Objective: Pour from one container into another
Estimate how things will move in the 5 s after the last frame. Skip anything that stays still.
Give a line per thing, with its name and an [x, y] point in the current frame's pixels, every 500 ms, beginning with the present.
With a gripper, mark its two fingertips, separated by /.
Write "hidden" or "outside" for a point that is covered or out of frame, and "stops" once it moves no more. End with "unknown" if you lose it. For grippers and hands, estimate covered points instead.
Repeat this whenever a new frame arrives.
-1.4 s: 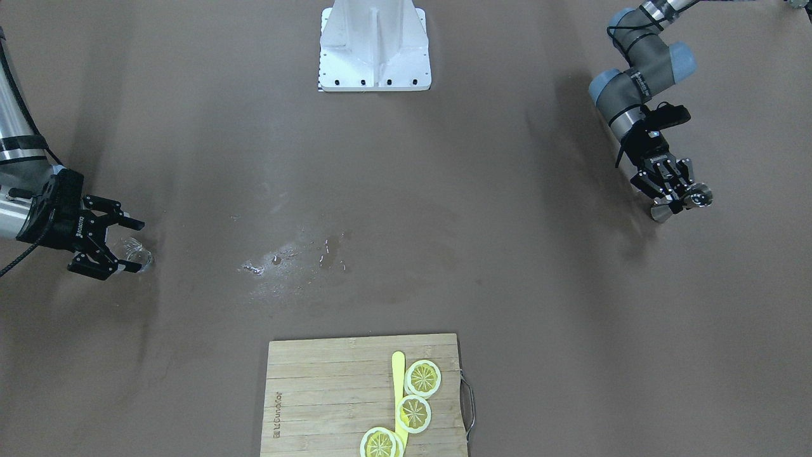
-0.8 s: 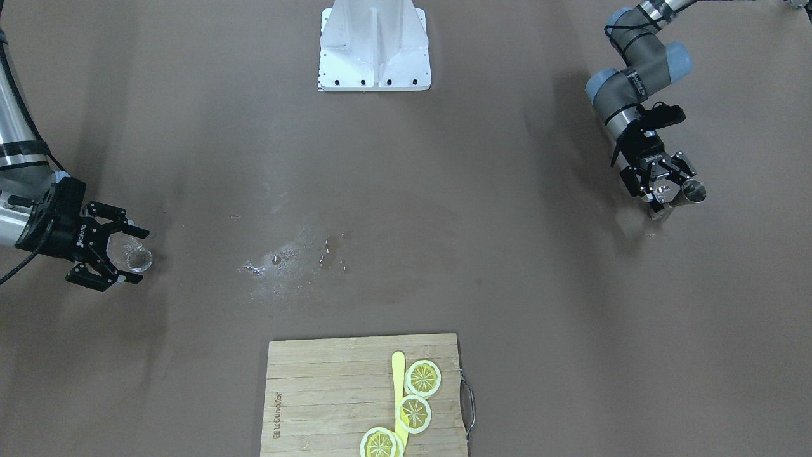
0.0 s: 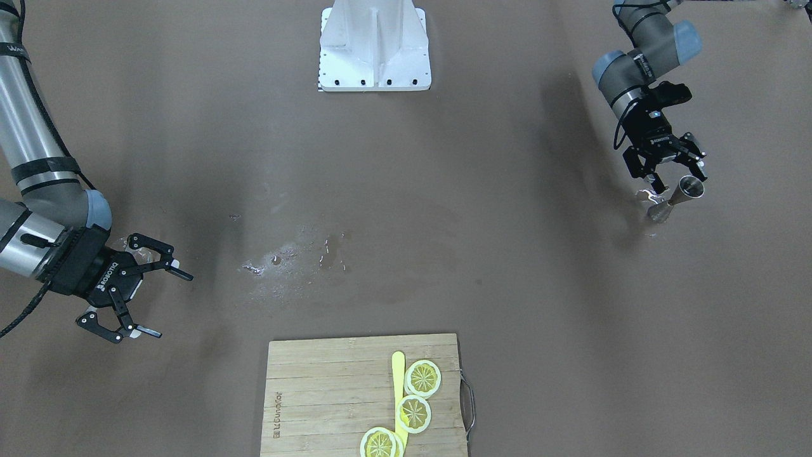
robot's left gripper: [703, 183]/[664, 194] [717, 165]/[676, 175] [678, 148]/[633, 158] [633, 149]/[585, 163] [617, 150]/[569, 162] [591, 157]/[540, 159] [593, 195]/[544, 190] [722, 226]/[664, 220] outside/[806, 194] outside/[798, 139] outside/[809, 129]
robot's right gripper: [184, 278]/[155, 329] [157, 347]/[103, 397] [60, 411]/outside outside outside outside outside outside outside outside outside

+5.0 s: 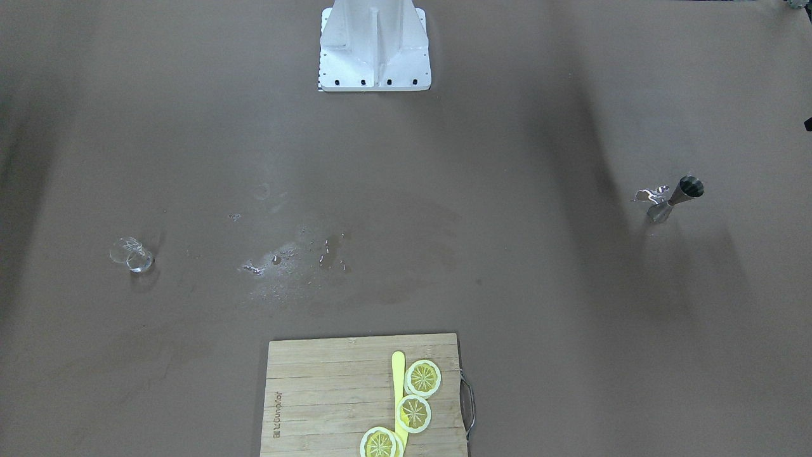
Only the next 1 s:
robot's left gripper: outside/[809, 130] outside outside

